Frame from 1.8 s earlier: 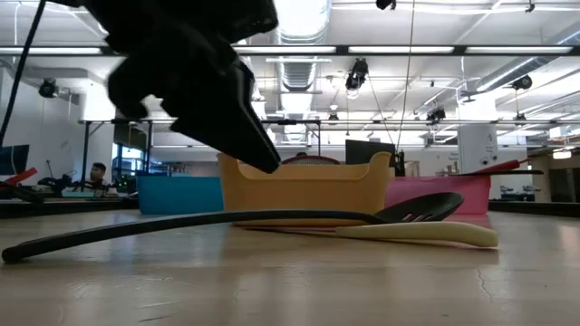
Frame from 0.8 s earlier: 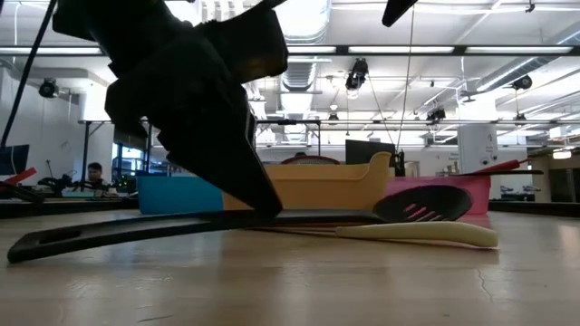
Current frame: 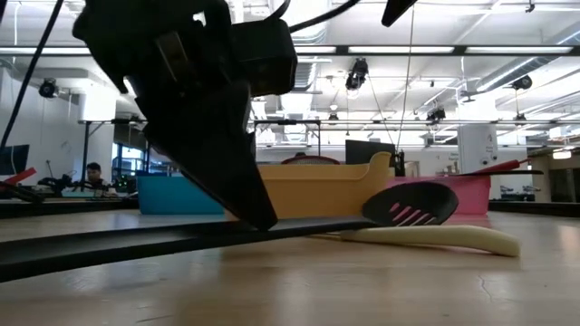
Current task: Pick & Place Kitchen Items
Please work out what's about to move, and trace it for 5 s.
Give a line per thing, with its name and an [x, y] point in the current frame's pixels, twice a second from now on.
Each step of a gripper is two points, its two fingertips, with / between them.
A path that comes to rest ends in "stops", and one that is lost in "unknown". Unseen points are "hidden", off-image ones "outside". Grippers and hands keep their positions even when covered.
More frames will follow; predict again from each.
black slotted spoon: [245, 232] [246, 235] [243, 224] [232, 144] [222, 64] [215, 15] [214, 12] [214, 9] [213, 7] hidden hidden
cream-handled knife: [390, 235] [401, 236] [401, 236] [381, 244] [361, 251] [350, 255] stops
robot's left gripper: [263, 243]/[262, 240] [275, 271]/[272, 265] [278, 272]/[266, 265] [252, 269]/[250, 268] [270, 39]/[267, 34] outside outside outside outside outside outside
robot's right gripper: [386, 25]/[386, 25] [386, 24]/[387, 26] [386, 24]/[387, 26] [386, 24]/[387, 26] [388, 26]/[388, 26] [395, 16]/[395, 15] [397, 9]/[397, 9] outside outside outside outside

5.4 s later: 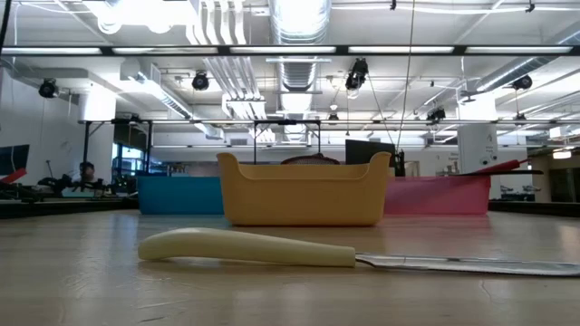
black slotted spoon: hidden hidden hidden hidden hidden hidden hidden hidden [380, 71] [430, 112] [450, 146]
robot's right gripper: outside outside outside outside outside outside outside [396, 16]/[396, 16] [430, 81]/[430, 81] [491, 107]/[492, 108] [524, 146]/[524, 146]

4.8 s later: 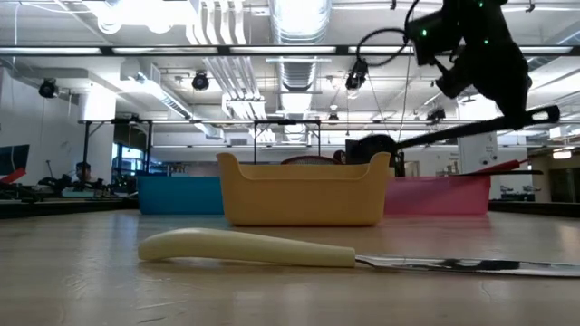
black slotted spoon: [449, 134] [451, 159] [446, 167] [443, 174] stops
robot's left gripper: outside outside outside outside outside outside [206, 5]/outside [168, 97]/[123, 81] [188, 151]/[135, 140] [194, 215]/[142, 220] [198, 238]/[148, 246]
robot's right gripper: [518, 126]/[519, 126] [517, 154]/[517, 155] [510, 164]/[511, 164] [492, 152]/[495, 149] [452, 124]/[458, 121] [398, 42]/[404, 44] outside outside outside outside outside

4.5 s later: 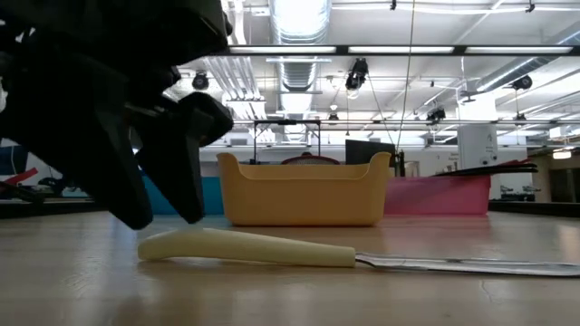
cream-handled knife: [353, 256] [356, 257] [359, 257] [332, 252] [226, 122] [220, 78] [221, 86] [217, 99] [217, 137] [210, 164] hidden
robot's left gripper: [195, 219]/[143, 224] [199, 239]/[148, 248] [220, 257]/[187, 266] [193, 252]/[176, 257] [172, 116]/[166, 118] [186, 72]/[186, 73] [178, 92]/[178, 94] [182, 98]/[182, 99] [180, 129]/[181, 130] [174, 171]/[174, 172] [170, 195]/[170, 196]
robot's right gripper: outside outside outside [483, 31]/[482, 32] [489, 23]/[489, 24] stops

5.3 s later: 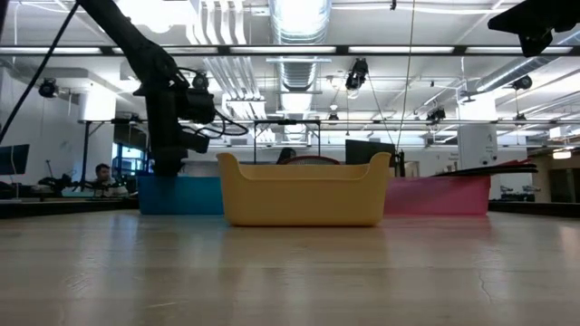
robot's left gripper: [168, 196]/[169, 198] [192, 154]/[198, 151] [226, 30]/[224, 5] outside [154, 43]/[123, 25] [143, 86]/[110, 73] stops
robot's right gripper: [487, 25]/[487, 26] [487, 25]/[487, 26] [487, 25]/[487, 26] [487, 25]/[487, 26] [487, 25]/[487, 26] [487, 25]/[487, 26] [487, 25]/[487, 26] [483, 13]/[483, 14] [453, 56]/[452, 56] [448, 103]/[448, 103] [448, 105]/[448, 105]

